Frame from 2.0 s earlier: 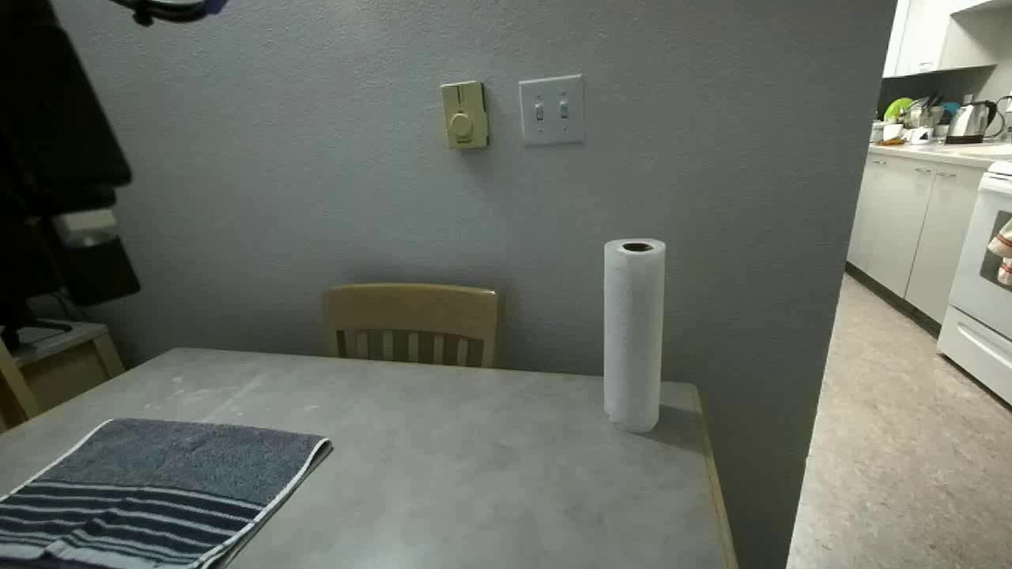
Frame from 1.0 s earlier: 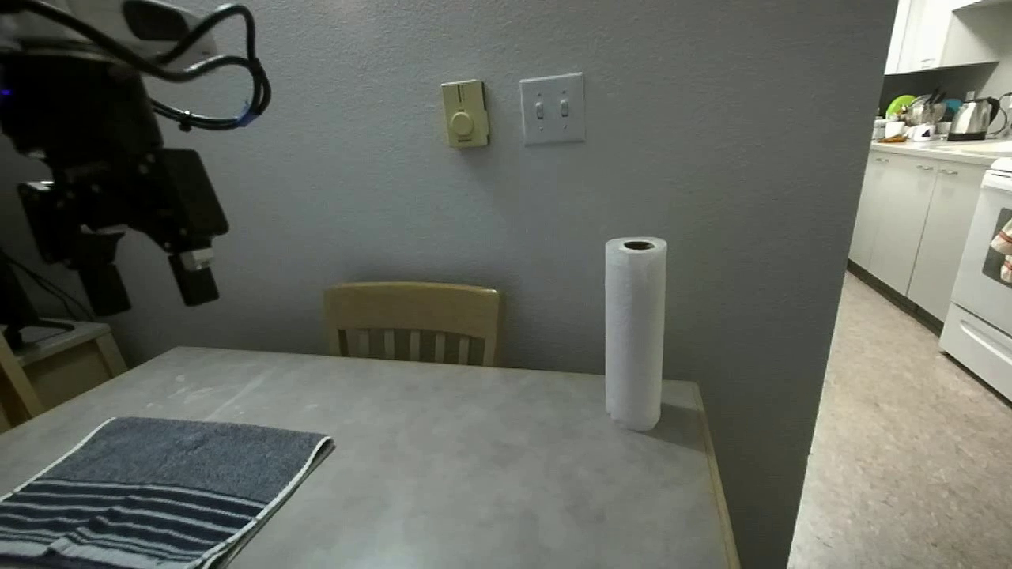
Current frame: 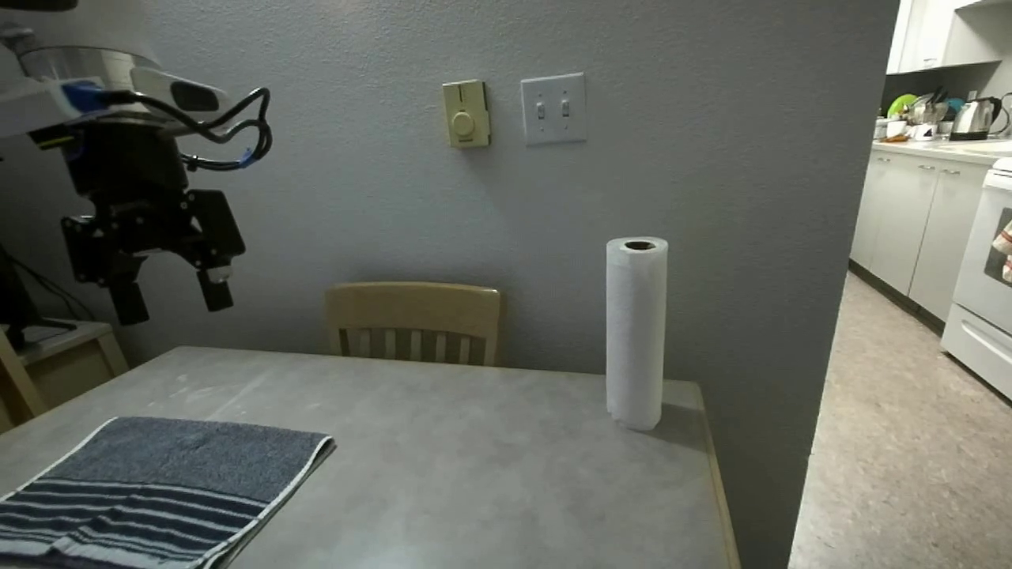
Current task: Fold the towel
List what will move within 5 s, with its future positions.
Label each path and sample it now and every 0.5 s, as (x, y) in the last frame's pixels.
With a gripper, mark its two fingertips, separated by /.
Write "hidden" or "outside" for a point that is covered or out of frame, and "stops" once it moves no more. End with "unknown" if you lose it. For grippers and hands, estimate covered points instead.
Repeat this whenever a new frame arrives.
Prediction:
black robot gripper: (134, 322)/(220, 308) (150, 330)/(232, 315) (159, 335)/(236, 320) (165, 339)/(237, 324) (172, 344)/(237, 328) (152, 357)/(210, 343) (129, 371)/(178, 359) (107, 385)/(148, 376) (99, 401)/(137, 392) (90, 417)/(127, 409) (90, 435)/(128, 427)

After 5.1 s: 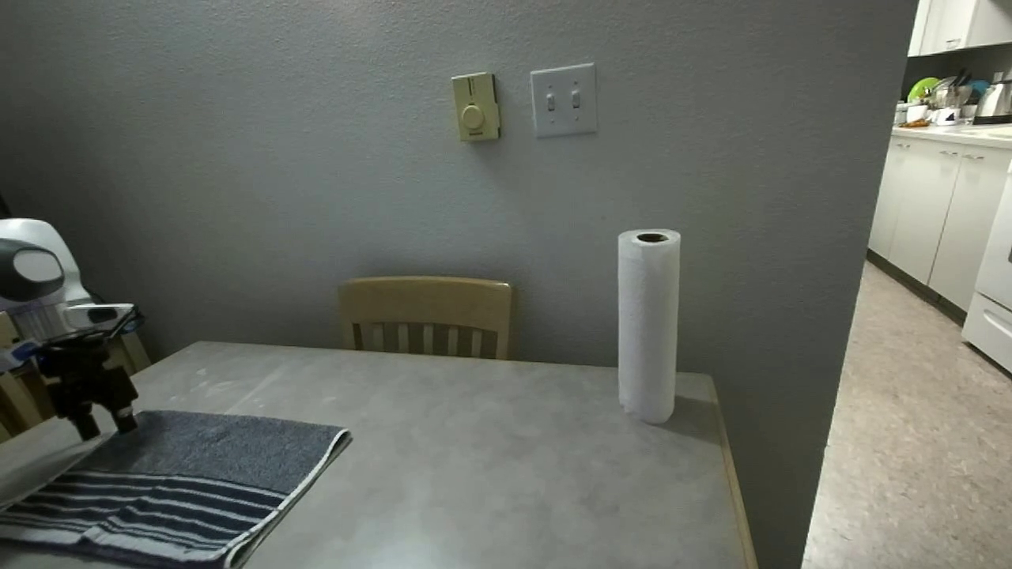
black robot gripper: (90, 438)/(128, 430) (78, 441)/(116, 434) (66, 458)/(104, 448) (56, 474)/(92, 461) (60, 467)/(95, 453) (65, 459)/(98, 446) (74, 453)/(104, 441) (89, 446)/(114, 442) (100, 442)/(121, 444) (102, 447)/(117, 450) (103, 452)/(113, 454)

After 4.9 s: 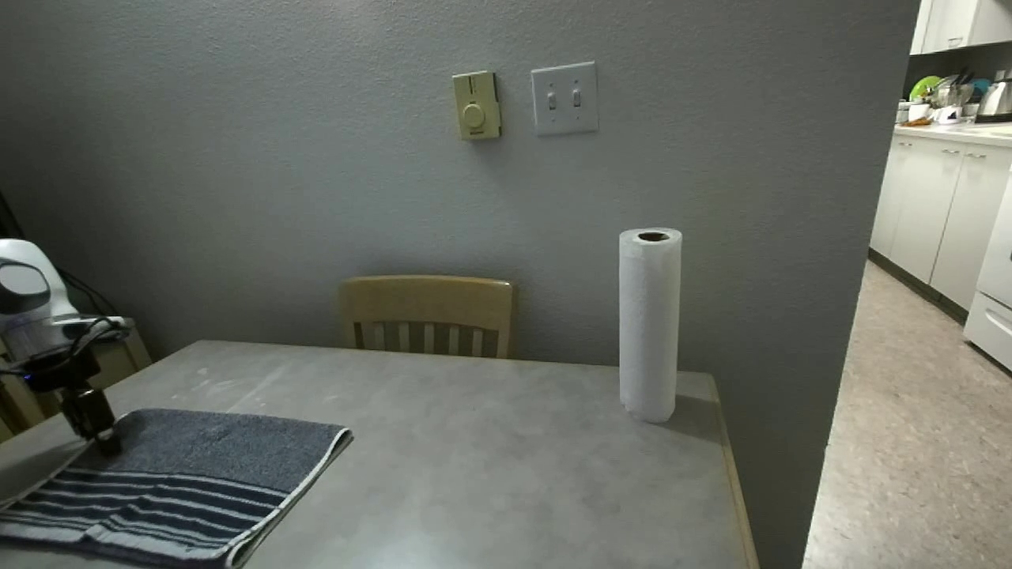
blue striped towel: (172, 482) (177, 477) (191, 458) (196, 438) (187, 429) (180, 423) (176, 431) (173, 438) (171, 449) (166, 455) (160, 448)
black robot gripper: (103, 450)/(114, 454) (113, 441)/(121, 441) (140, 402)/(148, 402) (154, 372)/(162, 370) (140, 363)/(148, 361) (129, 358)/(138, 357) (126, 371)/(141, 370) (123, 384)/(144, 383) (123, 399)/(149, 398) (120, 397)/(148, 395) (108, 366)/(139, 367)

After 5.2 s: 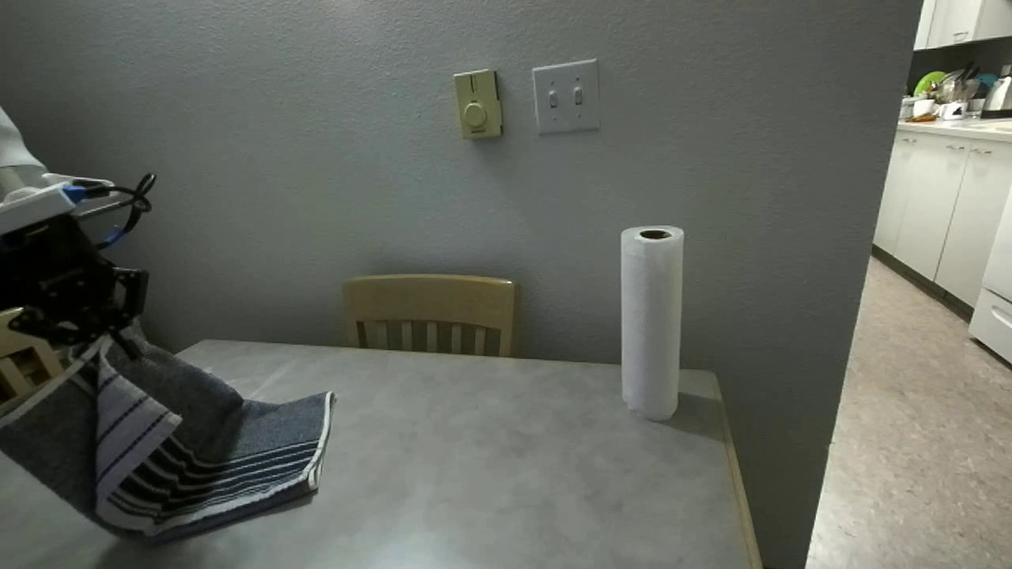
blue striped towel: (158, 444) (193, 450) (228, 456) (240, 464) (248, 472) (250, 473) (251, 472) (247, 466) (260, 467) (280, 465) (280, 465)
black robot gripper: (103, 351)/(134, 352) (158, 366)/(185, 364) (214, 380)/(235, 376) (238, 407)/(257, 401) (257, 435)/(274, 429) (266, 441)/(282, 435) (268, 442)/(290, 433) (250, 421)/(294, 395) (194, 349)/(250, 317) (188, 356)/(242, 321) (194, 363)/(243, 327)

